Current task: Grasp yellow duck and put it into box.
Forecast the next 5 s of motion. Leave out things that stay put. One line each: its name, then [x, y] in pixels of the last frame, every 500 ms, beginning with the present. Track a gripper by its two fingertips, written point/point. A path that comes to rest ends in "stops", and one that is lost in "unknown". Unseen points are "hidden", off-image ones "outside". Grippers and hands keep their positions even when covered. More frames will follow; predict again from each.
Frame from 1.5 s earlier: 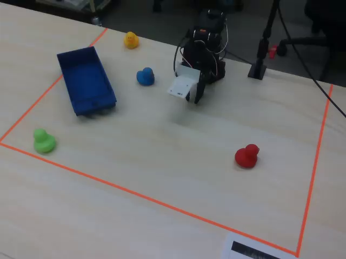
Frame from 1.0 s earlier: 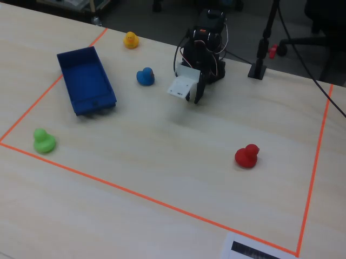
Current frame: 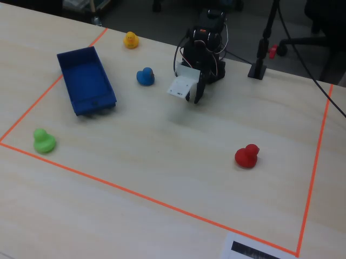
gripper: [189, 103]/[193, 104] [189, 102]/[189, 102] [174, 93]/[174, 93] [104, 46]/[104, 46] outside outside [146, 13]/[136, 17] [139, 25]/[125, 32] [139, 29]/[125, 37] [147, 36]/[133, 45] [139, 40]/[125, 49]

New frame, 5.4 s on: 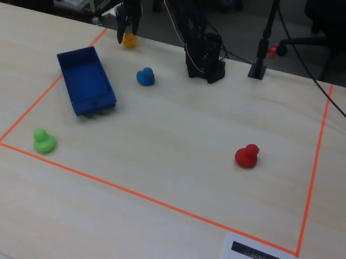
yellow rubber duck: [129, 40] [129, 38] [99, 24] [87, 38] [75, 73] [75, 86] stops
gripper: [134, 37]/[122, 44] [131, 36]/[129, 38] [100, 21]/[97, 22] [87, 39]/[86, 40] [74, 72]/[73, 73] [74, 72]/[67, 80] [68, 45]/[68, 45] [132, 61]/[132, 61] [191, 88]/[191, 88] [191, 97]/[191, 97] [188, 100]/[188, 100]

